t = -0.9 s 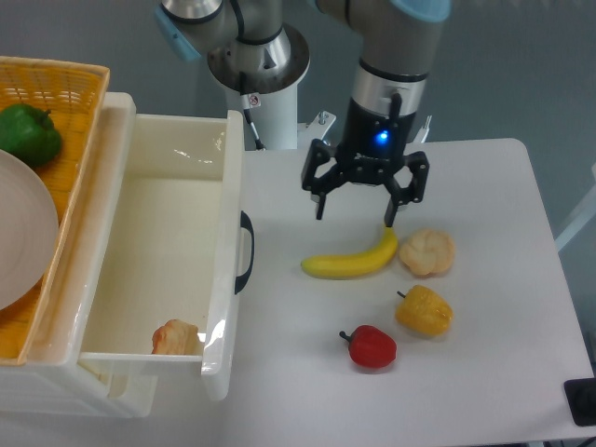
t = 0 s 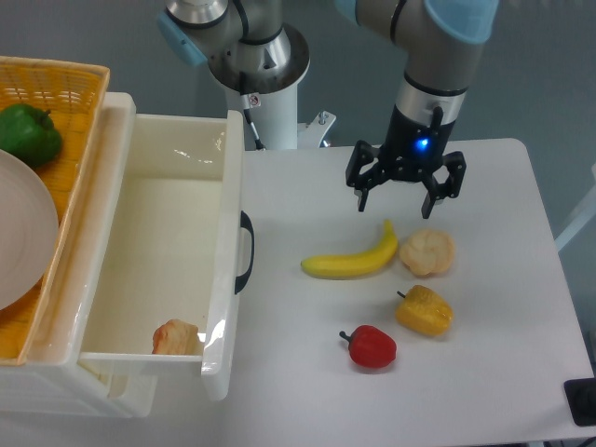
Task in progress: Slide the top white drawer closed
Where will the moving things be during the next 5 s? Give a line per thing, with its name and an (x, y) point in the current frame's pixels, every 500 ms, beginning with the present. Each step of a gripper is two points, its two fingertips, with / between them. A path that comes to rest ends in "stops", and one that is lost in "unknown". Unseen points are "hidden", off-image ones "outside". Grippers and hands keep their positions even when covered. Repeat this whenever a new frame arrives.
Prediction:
white drawer with black handle: (168, 250) (168, 250) (168, 250) (168, 250) (168, 250) (168, 250) (168, 250) (168, 250) (166, 250) (157, 250) (145, 250)
golden-brown bread piece: (175, 340) (175, 340) (175, 340) (175, 340) (175, 340) (175, 340) (175, 340) (175, 340) (174, 340) (165, 338) (150, 338)
gripper: (422, 215)/(363, 208) (432, 201)/(374, 198) (428, 197)/(372, 201) (406, 204)/(352, 215) (372, 239)/(319, 245) (350, 261)/(300, 264) (332, 267)/(283, 268) (320, 271)/(271, 271) (315, 272)/(265, 271) (309, 273)/(258, 271) (297, 276)/(246, 272)

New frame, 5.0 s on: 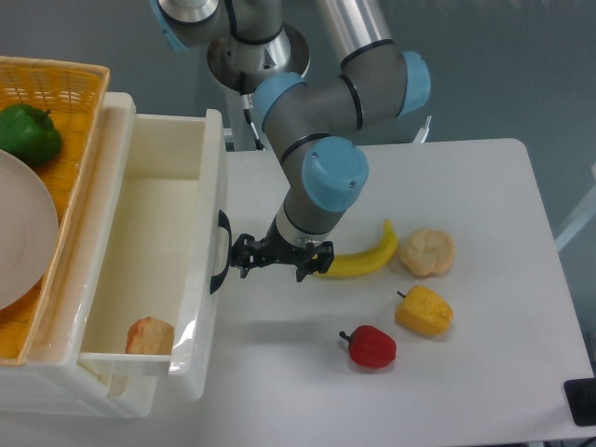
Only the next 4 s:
white drawer with black handle: (145, 250) (129, 250) (110, 249) (94, 249) (84, 248) (75, 247) stops
golden-brown bread piece: (150, 338) (131, 337) (106, 337) (89, 337) hidden hidden hidden hidden hidden
gripper: (297, 276)/(246, 272) (282, 278)/(229, 273) (265, 277)/(212, 272) (249, 278)/(196, 271) (241, 280)/(187, 272) (232, 280)/(178, 271) (228, 280)/(175, 271) (256, 287)/(201, 280) (329, 285)/(272, 270)

